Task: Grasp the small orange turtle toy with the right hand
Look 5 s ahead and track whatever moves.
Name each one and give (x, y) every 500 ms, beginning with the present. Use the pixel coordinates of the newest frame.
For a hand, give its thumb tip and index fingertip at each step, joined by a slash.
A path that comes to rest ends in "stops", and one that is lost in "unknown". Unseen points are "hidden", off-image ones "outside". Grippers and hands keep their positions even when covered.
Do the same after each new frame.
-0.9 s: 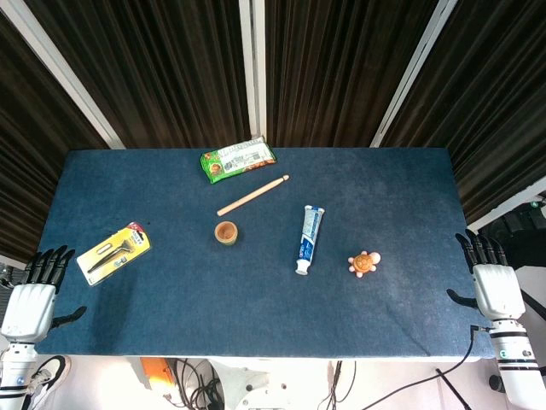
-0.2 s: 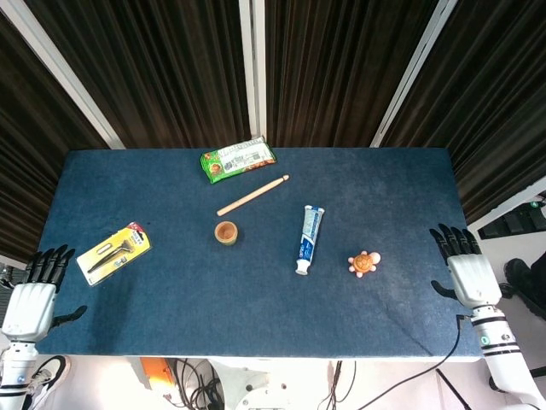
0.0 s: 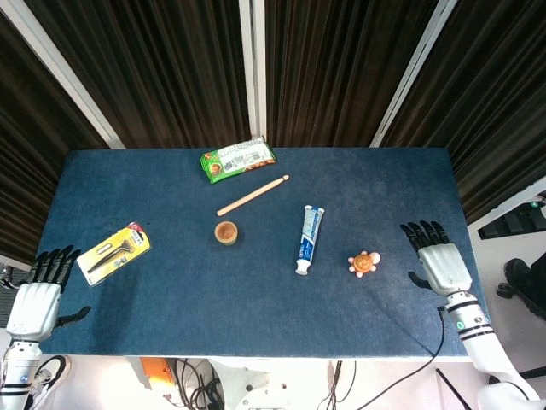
right robot hand: (409, 272)/(401, 225) (375, 275)/(358, 235) (368, 273)/(355, 248) (365, 269)/(357, 253) (369, 269)/(361, 253) (375, 272)/(359, 231) (369, 270)/(359, 247) (365, 265)/(358, 250) (374, 265)/(364, 245) (373, 267)/(360, 243) (366, 264)/(359, 246)

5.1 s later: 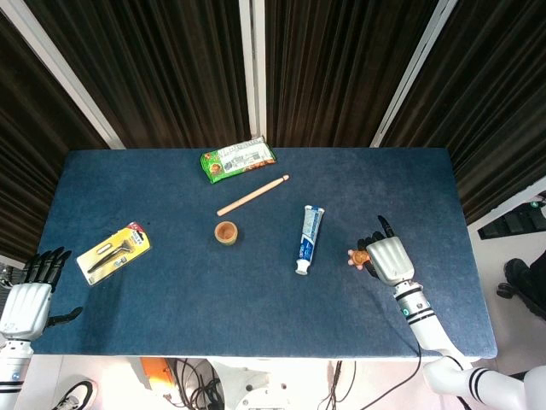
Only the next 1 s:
right robot hand: (365, 263)/(359, 247) (374, 264)/(367, 243) (428, 274)/(427, 220)

